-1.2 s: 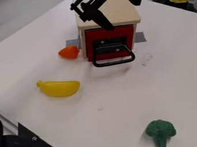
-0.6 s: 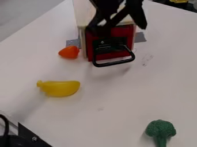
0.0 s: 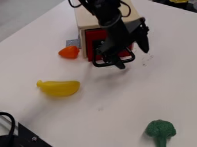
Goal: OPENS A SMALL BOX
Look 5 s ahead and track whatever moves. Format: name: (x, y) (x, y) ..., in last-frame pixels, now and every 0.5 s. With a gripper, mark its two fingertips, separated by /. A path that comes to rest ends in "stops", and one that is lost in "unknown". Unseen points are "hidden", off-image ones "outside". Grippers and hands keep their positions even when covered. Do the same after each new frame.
red wooden drawer with black handle: (110, 45) (110, 45) (110, 45) (110, 45) (109, 45) (108, 44) (108, 47) (109, 51) (109, 54) (109, 56) (110, 60)
black robot gripper: (123, 68)/(147, 52) (126, 69)/(144, 52) (122, 70)/(133, 52) (119, 71)/(123, 52) (118, 70)/(120, 56) (118, 68)/(119, 60) (118, 73)/(118, 65) (118, 80)/(118, 72) (117, 85)/(118, 77) (118, 91)/(120, 80) (125, 91)/(135, 72)

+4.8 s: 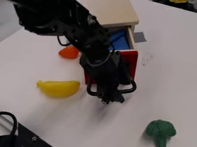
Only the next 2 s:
black robot gripper: (122, 102)/(127, 83) (130, 75)/(147, 55) (129, 57)/(159, 39) (98, 68)/(132, 51) (78, 73)/(111, 54)

